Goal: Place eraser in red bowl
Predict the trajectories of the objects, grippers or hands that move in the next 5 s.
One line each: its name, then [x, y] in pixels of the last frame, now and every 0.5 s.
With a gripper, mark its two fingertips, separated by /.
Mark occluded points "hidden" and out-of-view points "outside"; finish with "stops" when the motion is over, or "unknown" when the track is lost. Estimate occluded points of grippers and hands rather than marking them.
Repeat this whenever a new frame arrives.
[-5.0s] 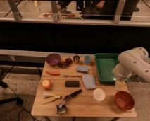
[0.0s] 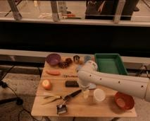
robot's right gripper: [85, 97]/[78, 82] [84, 97]/[77, 82] [81, 93]/[74, 79] [78, 91]/[71, 78] [79, 92]/[71, 79] [78, 91]/[70, 78] [76, 90]/[69, 78] [77, 91]/[70, 78] [76, 90]/[69, 78] [75, 90]/[67, 78] [74, 89]/[68, 77]

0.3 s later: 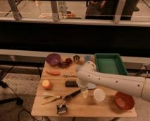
robot's right gripper: [84, 97]/[77, 82] [82, 94]/[75, 80] [79, 92]/[72, 78] [79, 92]/[72, 79] [78, 92]/[71, 79] [77, 90]/[70, 78] [77, 91]/[70, 79] [78, 91]/[71, 79] [75, 90]/[67, 78] [75, 90]/[68, 78] [74, 89]/[69, 76]

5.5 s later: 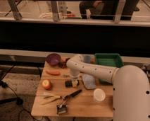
black eraser: [72, 83] [72, 81] [72, 80] [72, 78] [72, 76] [72, 74] [72, 72] [72, 70] [72, 69] [72, 67] [70, 66]
robot's right gripper: [74, 86]/[72, 81] [74, 85]/[74, 83] [75, 82]/[74, 78] [76, 80]/[74, 75] [75, 75]/[75, 74] [76, 73]/[75, 72] [76, 71]/[75, 70] [75, 69]/[75, 68] [74, 67]/[74, 66] [73, 66]/[73, 65] [71, 65]/[71, 64]

